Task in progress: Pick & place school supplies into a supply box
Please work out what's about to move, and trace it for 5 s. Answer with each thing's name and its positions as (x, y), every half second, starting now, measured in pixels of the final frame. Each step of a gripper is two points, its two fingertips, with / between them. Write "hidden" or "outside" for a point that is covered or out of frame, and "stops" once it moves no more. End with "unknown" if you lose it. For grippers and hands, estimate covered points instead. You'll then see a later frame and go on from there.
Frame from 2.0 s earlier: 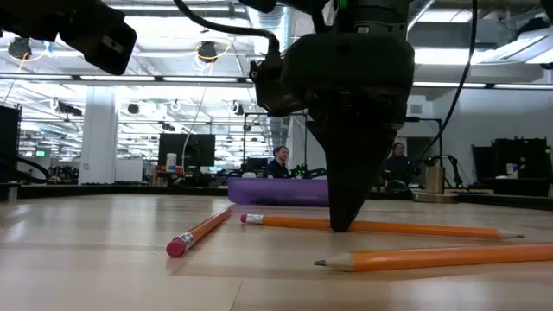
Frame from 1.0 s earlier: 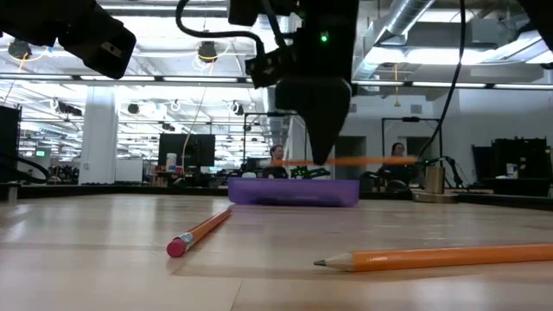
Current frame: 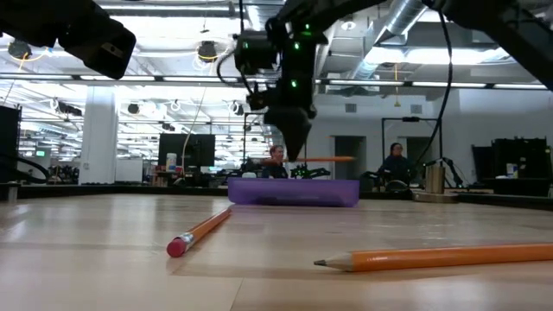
orange pencil: (304, 159) (306, 170) (302, 190) (301, 198) stops
orange pencil: (449, 257) (449, 257) (449, 257) (449, 257) (449, 257) (449, 257) (449, 257) (449, 257) (449, 257) (449, 257) (435, 242)
robot's left gripper: (118, 27)/(95, 11) (118, 28)/(95, 13) (118, 28)/(95, 13) (128, 12)/outside (140, 14)/outside (142, 12)/outside (141, 13)/outside stops
robot's right gripper: (291, 160)/(291, 160) (294, 172)/(295, 171) (295, 163)/(297, 161) (318, 98)/(317, 100) (426, 96)/(419, 100) (470, 156)/(453, 157) (497, 172)/(474, 173) outside/(521, 177) outside/(519, 185) outside/(533, 238) outside/(523, 275)

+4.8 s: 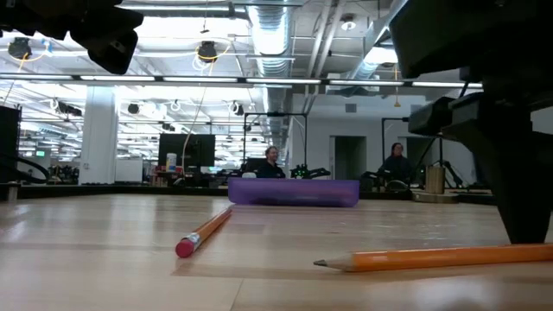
orange pencil: (449, 257) (415, 219) (380, 181) (346, 143) (329, 162) (312, 181) (298, 196) stops
robot's left gripper: (140, 17)/(124, 1) (140, 17)/(124, 1) (140, 18)/(124, 2) (140, 19)/(124, 2) (145, 36)/(130, 23) (146, 46)/(131, 37) (164, 55)/(159, 43) (216, 74)/(222, 63) (255, 116)/(270, 109) (241, 176)/(260, 170) (212, 187)/(233, 182)
robot's right gripper: outside/(540, 279) (542, 282)/(522, 276) (528, 221)/(528, 221) (361, 144)/(361, 144) (307, 164)/(307, 164) (307, 165)/(307, 165) (320, 102)/(322, 104) (348, 73)/(351, 75) (372, 66)/(374, 69) (374, 58)/(376, 61) (372, 57)/(374, 60)

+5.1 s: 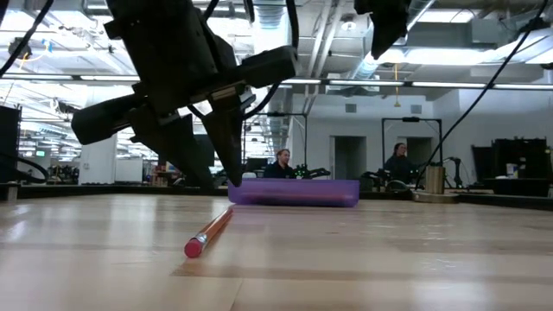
orange pencil: (209, 232) (205, 232) (165, 229) (142, 215) (181, 160) (219, 105) (255, 46) (325, 144) (414, 205) (487, 218) (538, 221)
robot's left gripper: (211, 189)/(232, 185) (206, 224)/(227, 223) (178, 230)/(199, 232) (181, 227)/(182, 227) (181, 199)/(182, 199) (249, 108)/(250, 109) (279, 43)/(280, 43) (311, 49)/(311, 49) (294, 103)/(294, 103) (292, 51)/(292, 51) outside
robot's right gripper: (372, 57)/(374, 60) (372, 57)/(374, 60) (372, 57)/(374, 60) (372, 57)/(374, 60) (372, 57)/(374, 60) (382, 52)/(384, 54) (381, 41)/(382, 44) (381, 41)/(382, 44) (381, 42)/(382, 44) (411, 93)/(409, 96) (453, 136)/(442, 137)

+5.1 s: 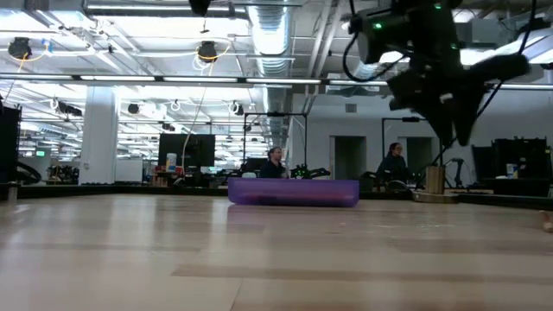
orange pencil: (548, 221) hidden hidden hidden (442, 198) (400, 166) (356, 163) (311, 160) (294, 159) stops
robot's left gripper: outside (245, 6)/(245, 6) (245, 6)/(245, 6) (245, 6)/(245, 6) (245, 6)/(245, 6) outside outside (160, 30)/(160, 30) (138, 56)/(138, 56) (138, 60)/(138, 60) (138, 70)/(138, 70)
robot's right gripper: (460, 145)/(448, 146) outside/(529, 190) outside outside/(531, 222) (492, 223)/(490, 222) (414, 172)/(414, 172) (323, 127)/(323, 127) (295, 157)/(295, 157) (298, 161)/(298, 161) stops

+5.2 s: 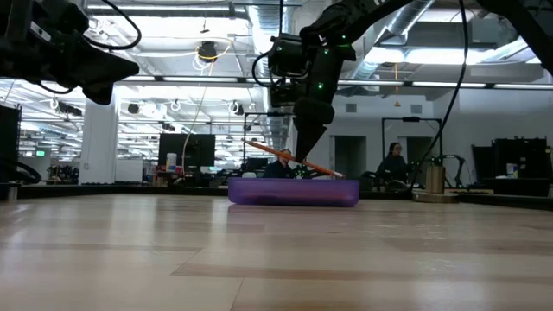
orange pencil: (293, 158) (294, 192) stops
robot's left gripper: (138, 70)/(138, 70) (136, 70)/(136, 70) (136, 71)/(136, 71) (131, 75)/(131, 75) (136, 83)/(136, 83) stops
robot's right gripper: (297, 161)/(297, 160) (301, 162)/(301, 162) (310, 164)/(310, 164) (296, 105)/(289, 121) outside/(329, 21) (424, 4)/(408, 25) (444, 56)/(429, 71) (449, 78)/(433, 90) (470, 73)/(445, 88) (471, 57)/(446, 72) (470, 60)/(445, 75)

